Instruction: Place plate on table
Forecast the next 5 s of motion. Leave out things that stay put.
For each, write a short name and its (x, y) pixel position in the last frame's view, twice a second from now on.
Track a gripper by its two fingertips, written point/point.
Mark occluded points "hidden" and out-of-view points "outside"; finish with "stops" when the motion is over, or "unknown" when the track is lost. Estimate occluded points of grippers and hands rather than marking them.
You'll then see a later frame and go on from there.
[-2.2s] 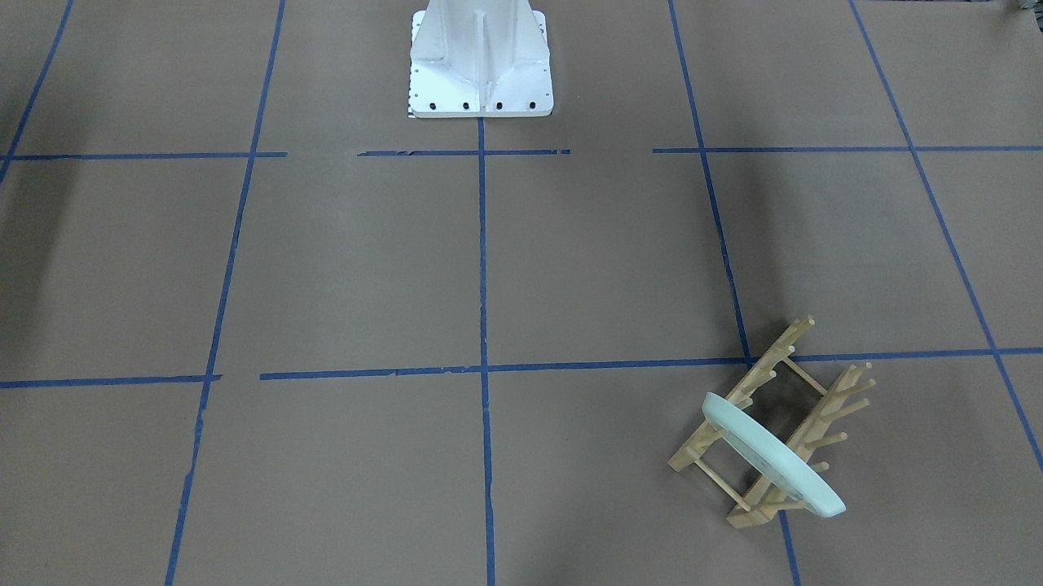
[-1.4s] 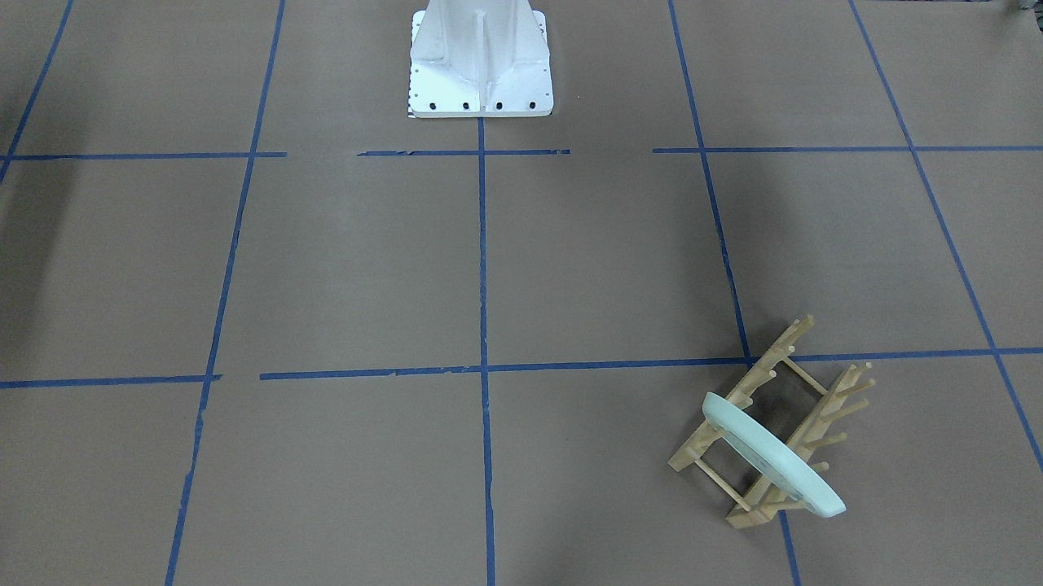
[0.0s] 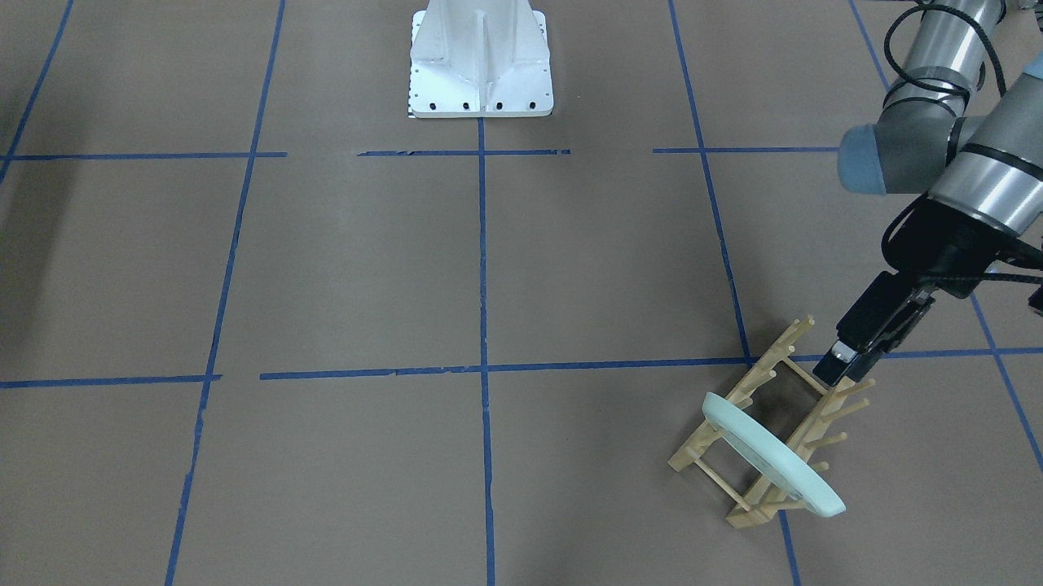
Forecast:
pale green plate: (774, 454) (774, 454) (774, 454) (774, 454) (780, 456) (788, 458) (803, 410) (819, 348) (832, 286) (739, 261) (655, 239)
robot's left gripper: (849, 375)/(824, 377) (816, 430)/(791, 445) (790, 451)/(770, 462) (778, 454)/(764, 461) (770, 454)/(759, 459) (769, 455)/(768, 456) (812, 442)/(811, 442) (868, 363)/(868, 363) (807, 265)/(806, 264) (652, 240)/(650, 240) (594, 233)/(593, 233)

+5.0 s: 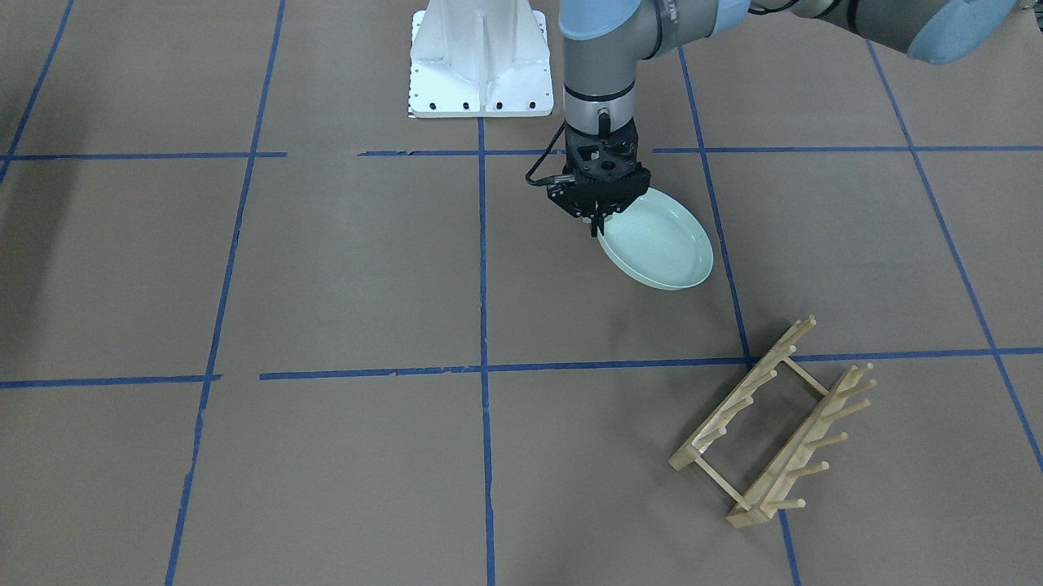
robot's left gripper: (597, 234)/(595, 234) (586, 226)/(583, 226) (601, 212)/(559, 214) (668, 220)/(595, 213) (880, 249)/(792, 224) outside/(1041, 245) outside outside stops

